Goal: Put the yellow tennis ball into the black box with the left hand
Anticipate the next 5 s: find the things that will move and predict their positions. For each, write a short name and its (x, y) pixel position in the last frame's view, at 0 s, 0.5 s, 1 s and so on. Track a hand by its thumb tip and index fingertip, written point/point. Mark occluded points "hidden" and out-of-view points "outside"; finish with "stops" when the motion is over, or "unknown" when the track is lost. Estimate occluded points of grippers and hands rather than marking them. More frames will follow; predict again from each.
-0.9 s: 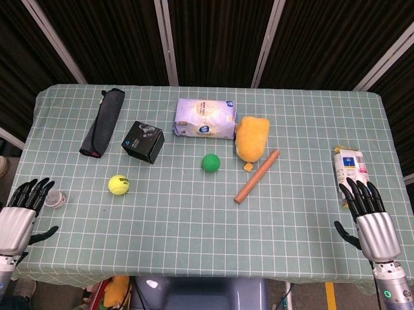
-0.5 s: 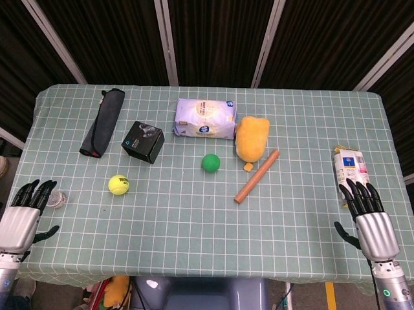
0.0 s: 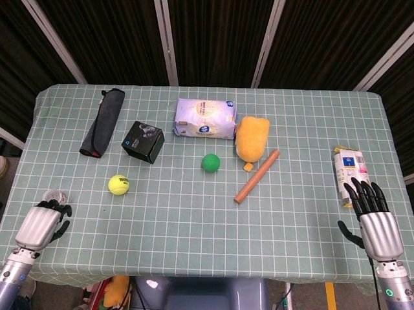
yellow tennis ball: (118, 185) (118, 185) (118, 185) (121, 182) (126, 174) (129, 166) (132, 158) hidden hidden hidden hidden
left robot hand: (69, 222)/(70, 214) (94, 218)/(95, 214) (113, 205)/(113, 203) (120, 205)/(122, 200) (124, 199)/(127, 194) (130, 195)/(132, 187) (134, 190)/(138, 180) (137, 186)/(145, 172) (138, 183)/(148, 163) (120, 197)/(133, 166) (71, 222)/(70, 181)
right robot hand: (339, 222)/(345, 184) (336, 223)/(340, 185) (336, 224)/(339, 185) (336, 224)/(339, 185) (334, 225)/(338, 186) (334, 225)/(337, 186) (334, 223)/(337, 184) (333, 221)/(337, 182) (333, 220)/(337, 181) (334, 222)/(337, 182) (333, 227)/(335, 186)

